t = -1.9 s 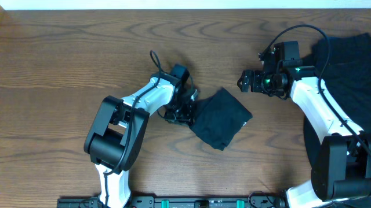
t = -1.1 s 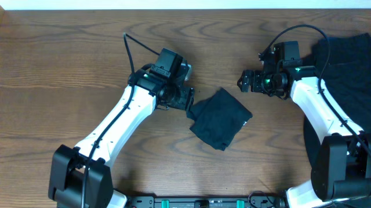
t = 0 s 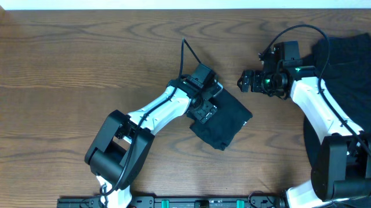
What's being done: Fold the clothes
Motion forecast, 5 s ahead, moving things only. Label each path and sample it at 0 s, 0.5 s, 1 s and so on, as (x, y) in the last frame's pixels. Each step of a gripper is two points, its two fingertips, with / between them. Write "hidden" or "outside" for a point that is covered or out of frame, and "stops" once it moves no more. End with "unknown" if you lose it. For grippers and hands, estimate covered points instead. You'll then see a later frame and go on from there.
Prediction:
small folded dark garment: (220, 118) (219, 118) (217, 118) (210, 112) (173, 92) (134, 78) (118, 76) (113, 77) stops
robot's left gripper: (195, 100)/(210, 115) (191, 107)/(206, 121) (201, 116)/(202, 117) (195, 106)/(196, 107) (169, 84)/(170, 85) (127, 69)/(128, 69) (107, 75)/(108, 75) (73, 80)/(98, 79) (101, 53)/(102, 52) (128, 73)/(128, 72) (133, 68)/(133, 68)

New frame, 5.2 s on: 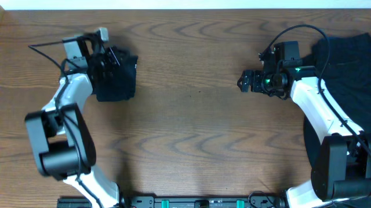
robot's left gripper: (127, 50)/(127, 50) (117, 62)/(117, 62) (112, 45)/(113, 45) (97, 50)/(120, 40) stops
robot's right gripper: (239, 83)/(264, 86) (239, 83)/(264, 86) (239, 83)/(264, 86) (239, 83)/(264, 86) (239, 83)/(264, 86) (240, 83)/(264, 86) (246, 81)/(272, 85) (276, 55)/(312, 57) (323, 123)/(370, 125) (312, 136)/(354, 139) (302, 113)/(340, 116)

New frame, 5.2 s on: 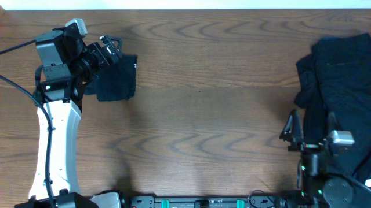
robot's left gripper: (97, 50)/(120, 40) (97, 50)/(120, 40) (97, 51)/(120, 40) (97, 50)/(120, 40) (97, 50)/(120, 40) (97, 50)/(120, 40) (97, 52)/(120, 41) (88, 68)/(117, 63) (108, 112)/(136, 115) (120, 125)/(145, 126) (108, 114)/(136, 114)
robot's right gripper: (294, 108)/(329, 111) (284, 108)/(316, 112) (276, 114)/(308, 116) stops

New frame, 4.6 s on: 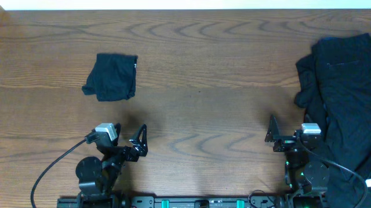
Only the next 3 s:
robot's left gripper: (120, 124)/(145, 125) (106, 113)/(134, 113) (105, 117)/(135, 117) stops

